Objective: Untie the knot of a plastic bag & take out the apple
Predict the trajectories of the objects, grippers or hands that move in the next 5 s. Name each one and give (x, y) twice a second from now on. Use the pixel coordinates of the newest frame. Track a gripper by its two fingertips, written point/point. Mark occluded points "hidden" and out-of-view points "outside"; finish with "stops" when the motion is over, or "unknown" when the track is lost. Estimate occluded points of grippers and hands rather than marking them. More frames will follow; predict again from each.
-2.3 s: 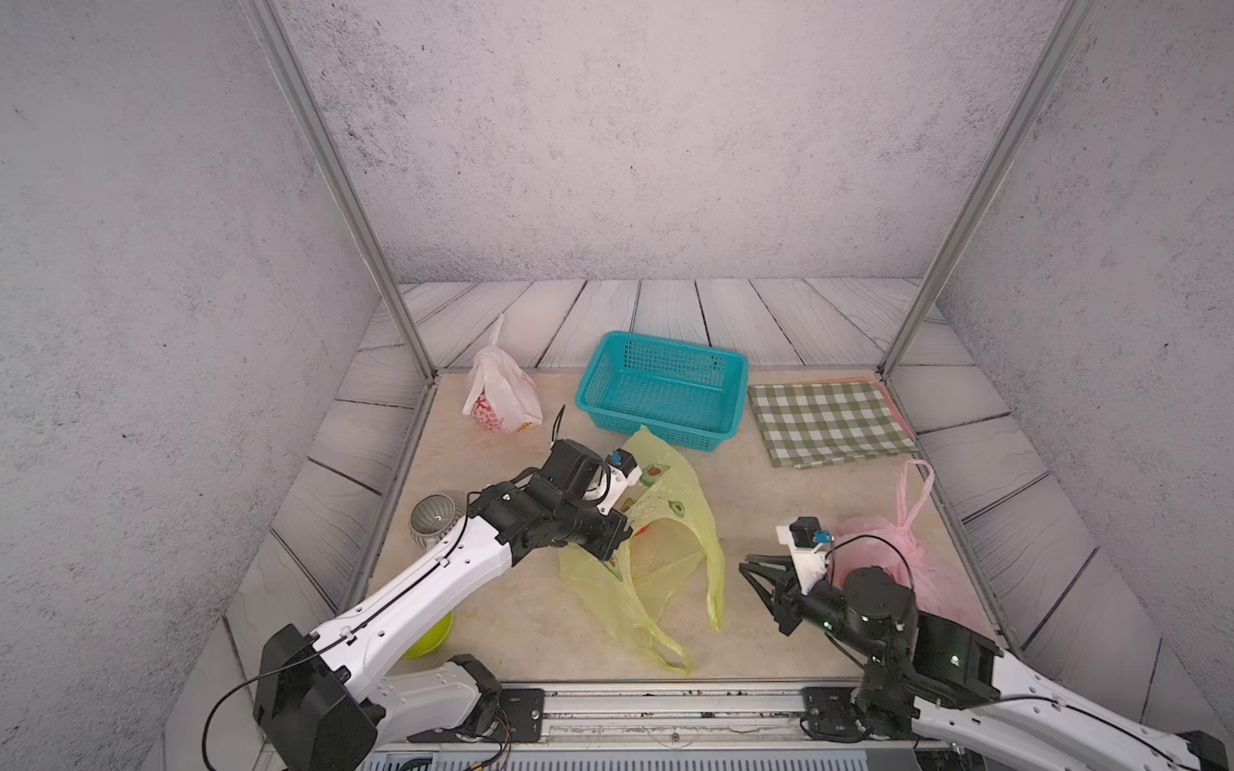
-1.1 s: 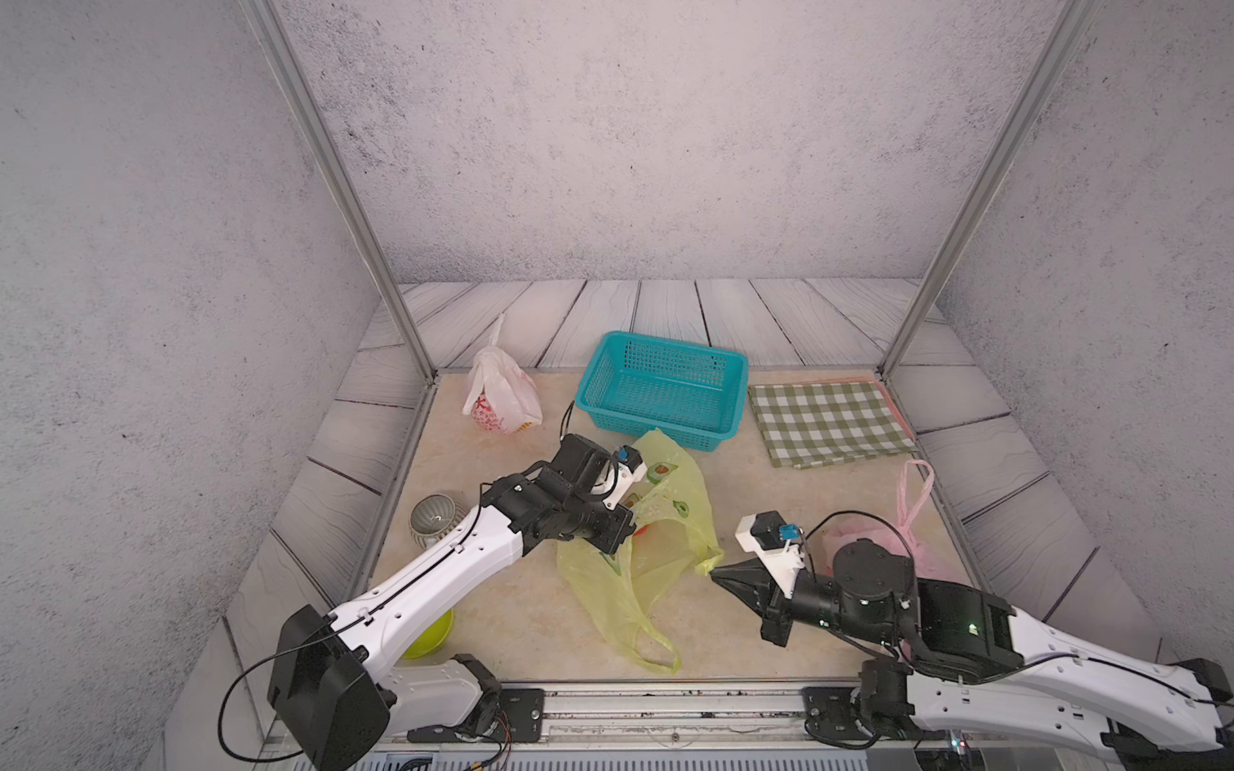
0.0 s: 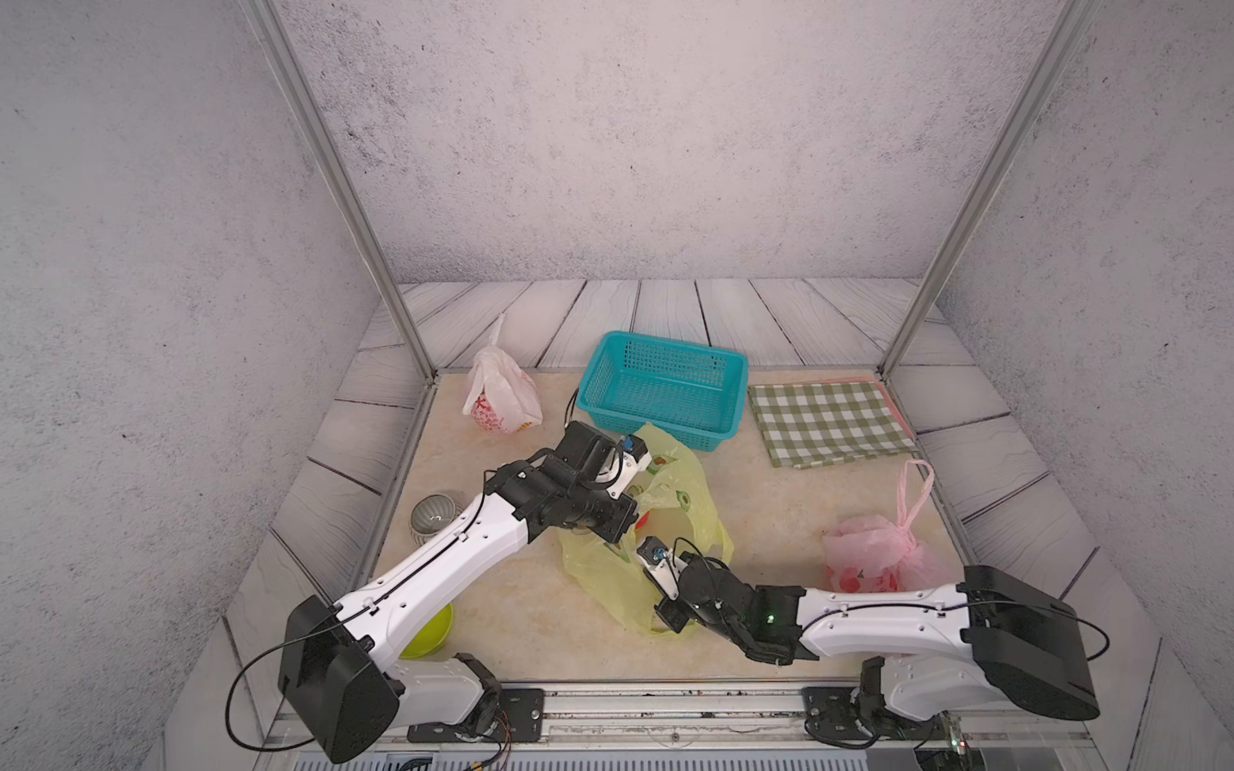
yellow-green avocado-print plastic bag: (648, 532) (644, 524) (642, 524) (632, 518) (623, 517) (625, 517) (627, 517) (629, 515) (638, 535) (642, 550) (625, 542)
red apple: (646, 528) (640, 524) hidden hidden hidden hidden hidden hidden hidden (656, 559) hidden
robot's left gripper: (635, 517)/(636, 517) (624, 519)/(625, 519) (623, 511)/(624, 512) (618, 525)/(618, 525) (613, 523)/(614, 524) (608, 523)/(609, 524) (601, 521)/(601, 522) (593, 524)/(601, 528) (589, 508)/(590, 509) (577, 492)/(618, 510) (599, 608)/(632, 611)
robot's right gripper: (646, 571)/(646, 571) (643, 549)/(649, 544) (613, 556)/(643, 527) (601, 529)/(638, 502) (573, 523)/(609, 495) (583, 526)/(607, 506) (625, 547)/(636, 535) (609, 557)/(624, 540) (623, 575)/(655, 540) (644, 545)/(682, 516) (606, 568)/(638, 537)

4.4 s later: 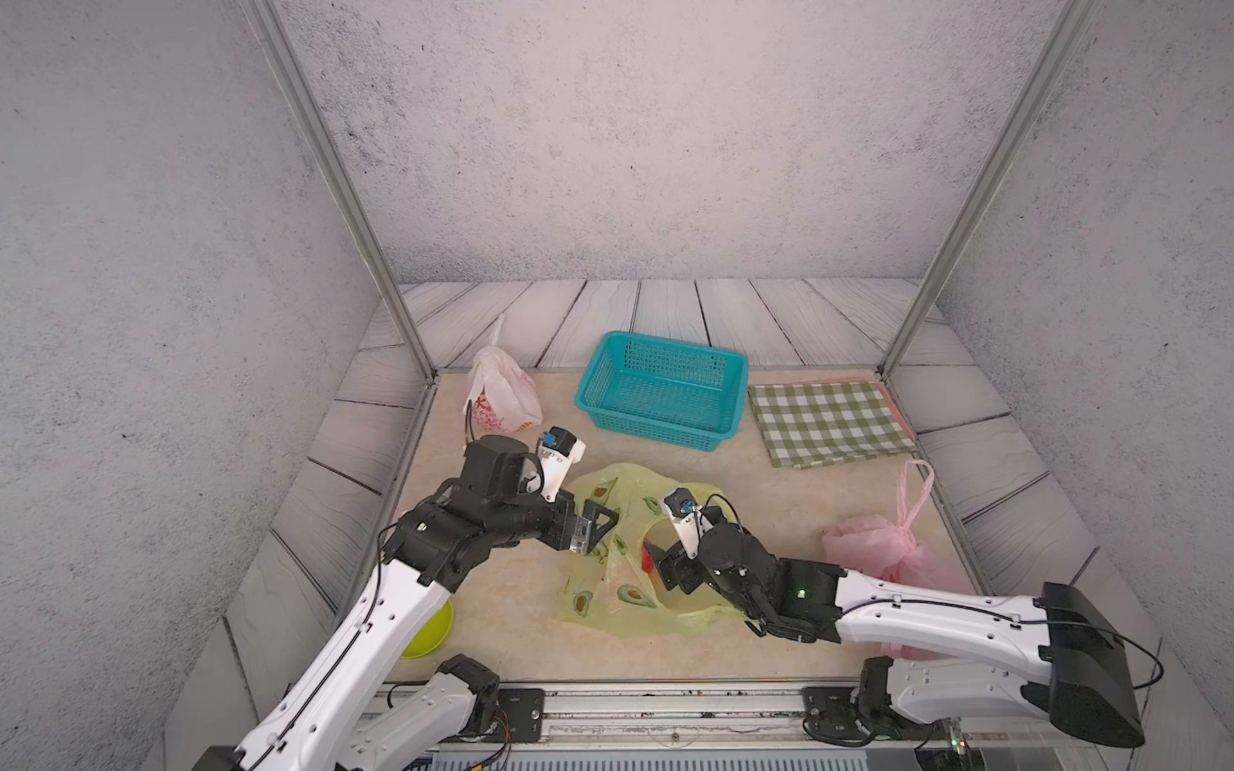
yellow-green avocado-print plastic bag: (646, 551) (629, 543) (617, 528) (696, 528) (692, 530) (688, 531) (688, 533) (687, 565) (692, 577) (688, 573) (680, 576)
red apple: (656, 559) hidden hidden hidden hidden (686, 520) (671, 525) hidden (671, 538) (691, 532) (691, 532)
red apple: hidden hidden hidden (650, 520) hidden hidden hidden (642, 542) (644, 545) (644, 535) (641, 530)
robot's left gripper: (573, 499)/(616, 517) (600, 587)/(633, 592) (584, 607)/(612, 606) (599, 524)/(600, 524) (607, 506)/(628, 508) (593, 527)/(618, 529) (598, 532)/(623, 533) (601, 532)/(626, 533) (612, 547)/(636, 550) (620, 627)/(656, 628) (581, 575)/(623, 564)
robot's right gripper: (646, 543)/(684, 512) (615, 571)/(648, 539) (621, 491)/(658, 476) (681, 562)/(710, 546) (616, 534)/(659, 515) (663, 502)/(708, 493) (632, 503)/(679, 474) (620, 482)/(673, 445) (630, 417)/(685, 385) (733, 532)/(785, 506) (696, 532)/(742, 509)

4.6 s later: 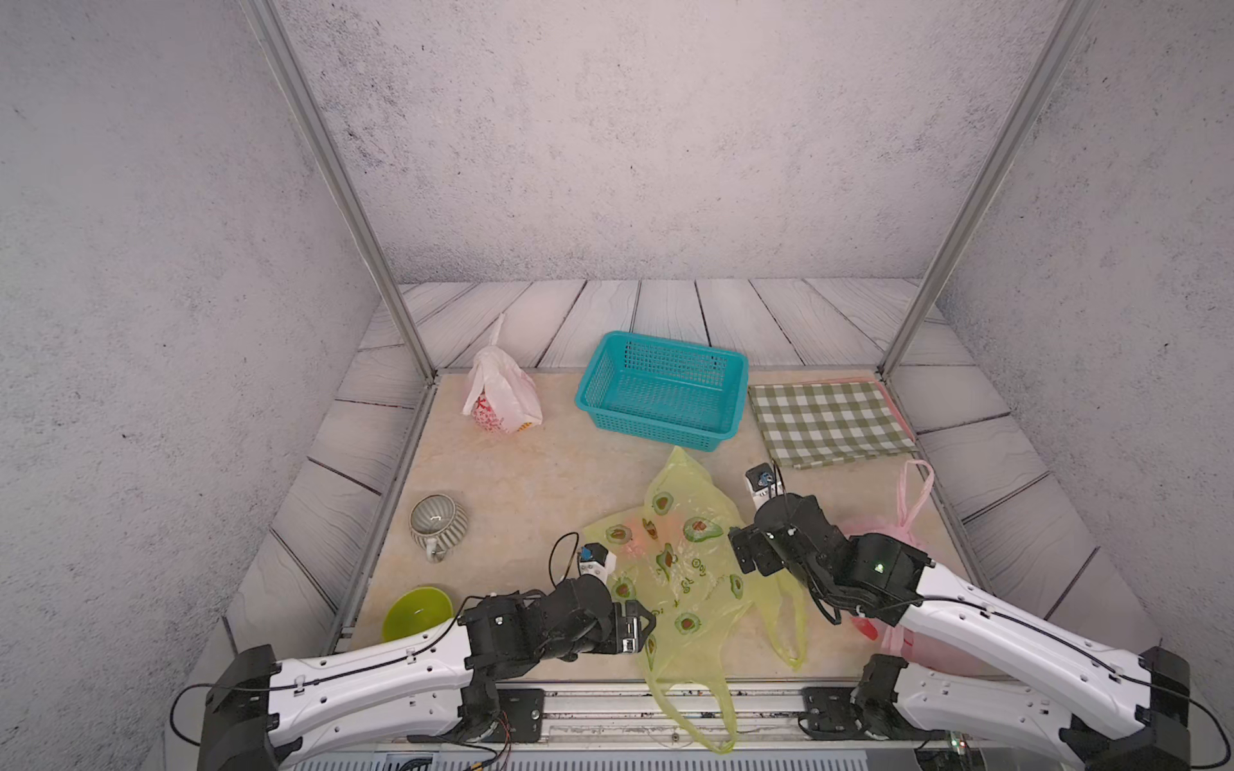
yellow-green avocado-print plastic bag: (686, 572) (678, 577) (670, 581) (663, 582) (661, 573) (660, 565) stops
red apple: (696, 530) (690, 533) (684, 536) (679, 544) (678, 572) (677, 601) stops
robot's left gripper: (613, 621)/(653, 620) (578, 565)/(619, 552) (589, 508)/(628, 498) (603, 510)/(624, 505) (615, 469)/(616, 469) (582, 493)/(621, 487) (569, 479)/(611, 474) (588, 548)/(629, 551) (626, 547)/(658, 581) (641, 553)/(645, 620) (642, 551)/(649, 610)
robot's right gripper: (733, 529)/(785, 506) (690, 526)/(734, 503) (670, 454)/(716, 438) (683, 488)/(695, 485) (681, 461)/(683, 460) (668, 467)/(711, 452) (678, 537)/(716, 506) (652, 655)/(688, 617) (686, 619)/(725, 585) (719, 619)/(759, 587) (729, 622)/(768, 590)

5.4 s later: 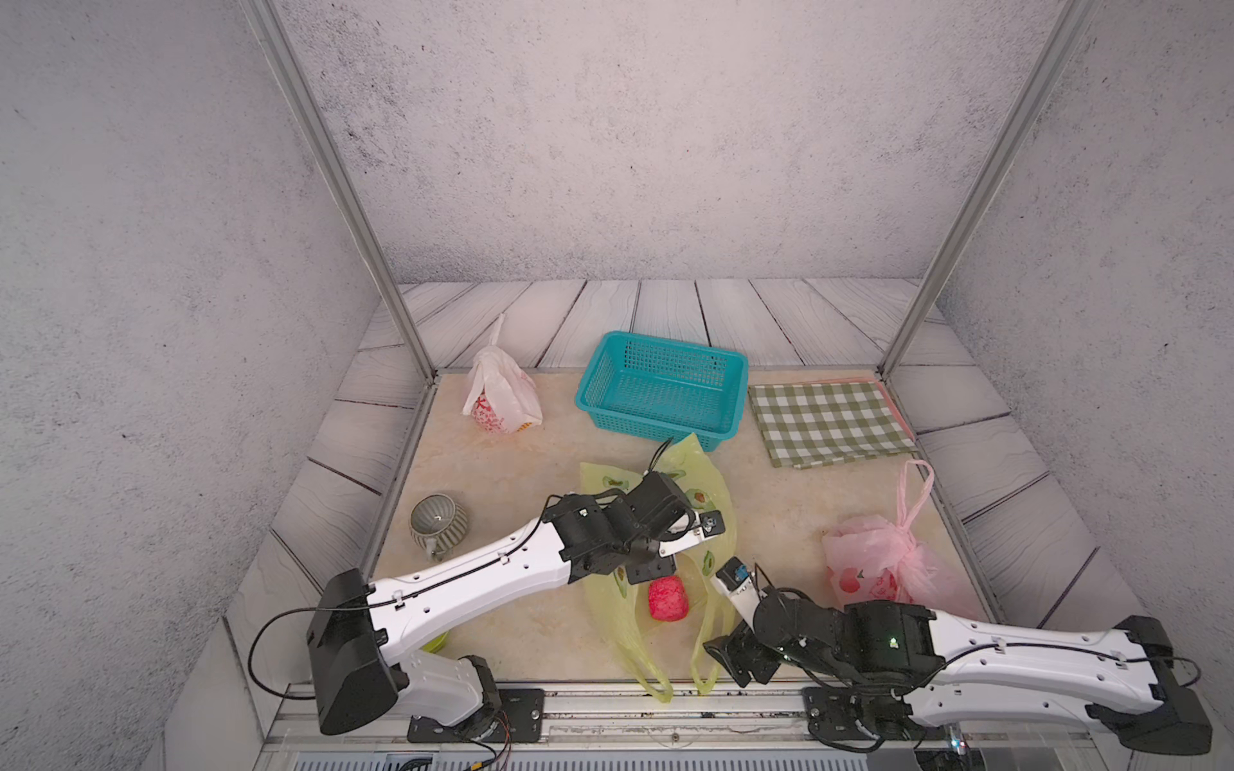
red apple: (667, 599) (667, 599) (671, 595) (676, 587) (674, 590) (690, 581) (755, 484) (728, 374) (683, 395) (656, 409) (640, 412)
robot's right gripper: (706, 645)/(738, 607) (666, 659)/(691, 612) (669, 602)/(706, 577) (659, 614)/(698, 589) (658, 604)/(685, 585) (684, 612)/(695, 595) (758, 487)/(780, 477) (711, 370)/(728, 371) (679, 372)/(716, 373) (715, 404)/(757, 400) (695, 577)/(725, 546)

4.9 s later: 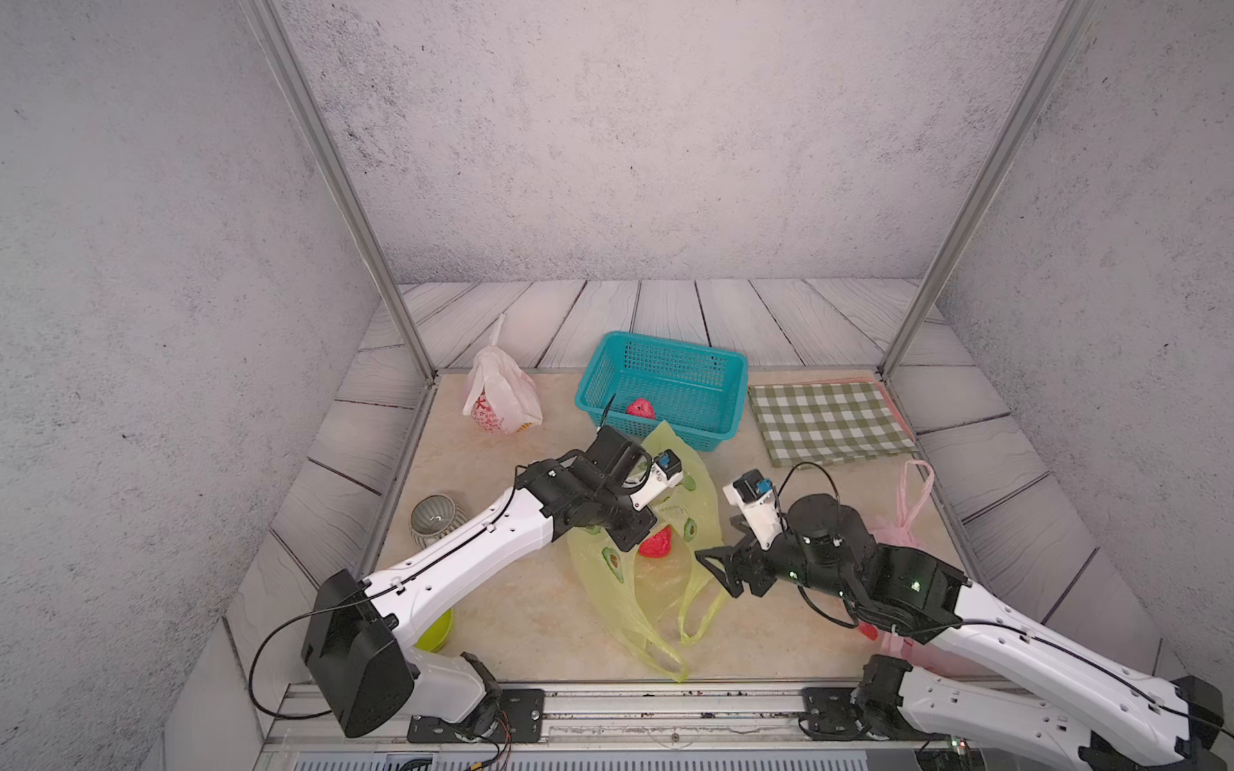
yellow-green avocado-print plastic bag: (650, 547) (649, 542) (648, 536) (648, 532) (648, 531) (649, 528) (642, 521) (630, 517) (627, 517) (648, 536) (661, 549)
robot's left gripper: (650, 521)/(651, 522) (649, 522)/(650, 523) (651, 524)/(652, 525) (650, 526)/(651, 527) (647, 524)/(648, 525) (657, 520)/(657, 521) (658, 522)/(658, 523) (642, 507)/(642, 508) (643, 506)/(644, 507) (665, 528)/(666, 529) (676, 544)/(677, 545)
robot's right gripper: (698, 552)/(732, 522) (663, 610)/(688, 579) (642, 575)/(680, 551) (630, 552)/(674, 529) (631, 573)/(671, 550) (623, 576)/(663, 551) (619, 544)/(660, 521) (595, 539)/(633, 513) (606, 540)/(626, 525) (641, 568)/(662, 550) (639, 556)/(678, 530)

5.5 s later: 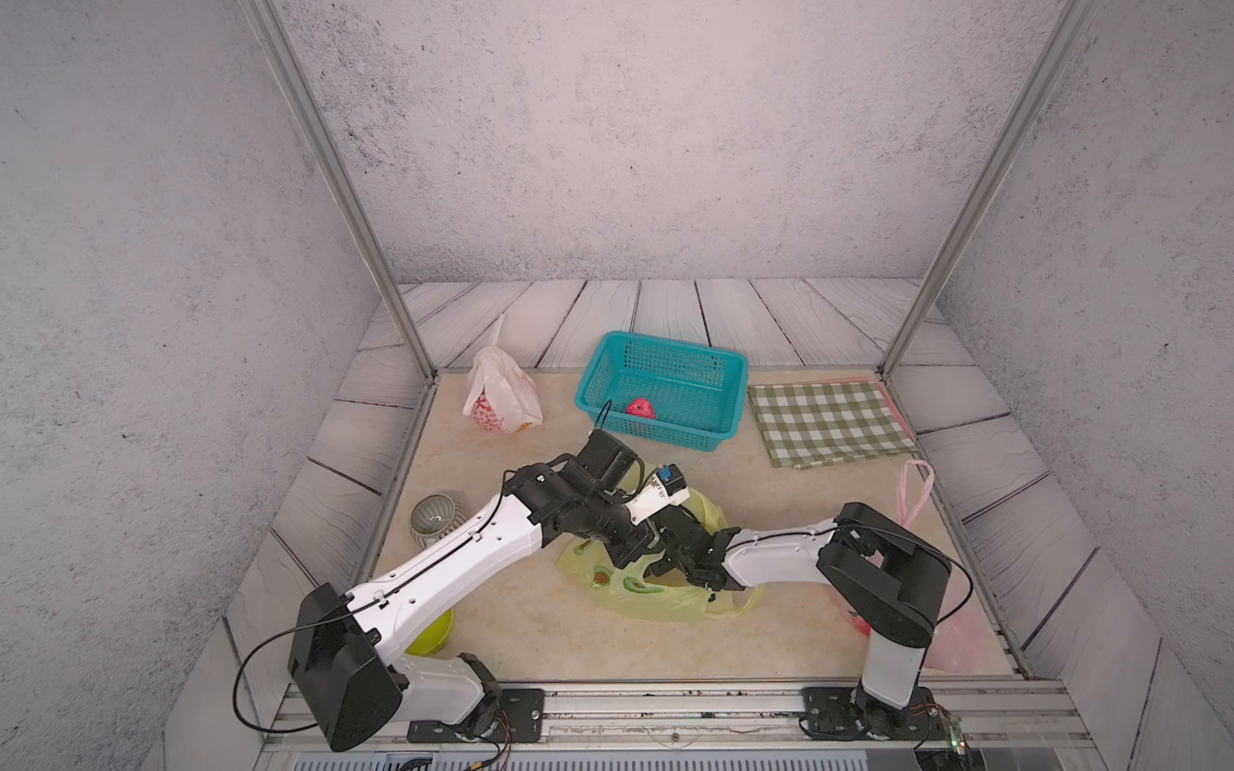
yellow-green avocado-print plastic bag: (656, 549) (655, 550) (664, 550) (673, 556) (676, 558) (674, 552) (641, 542) (581, 512) (583, 527) (591, 533) (628, 549)
red apple: hidden (671, 567) (683, 574) (711, 595) (720, 590) (712, 546) (715, 438) hidden hidden hidden hidden
robot's left gripper: (662, 547)/(663, 548) (648, 541)/(648, 542) (645, 537)/(645, 538) (642, 519)/(642, 520) (660, 509)/(661, 510) (651, 516)/(651, 517) (608, 495)/(609, 496) (605, 496)/(606, 497) (608, 516)/(609, 517) (605, 520)/(606, 521) (630, 522)/(631, 523)
robot's right gripper: (632, 549)/(673, 526) (651, 569)/(678, 552) (658, 590)/(676, 568) (673, 614)/(692, 594) (668, 631)/(683, 609) (684, 559)/(707, 532) (695, 436)/(728, 422) (699, 382)/(727, 382) (682, 403)/(713, 402) (684, 414)/(719, 412) (708, 405)/(749, 400)

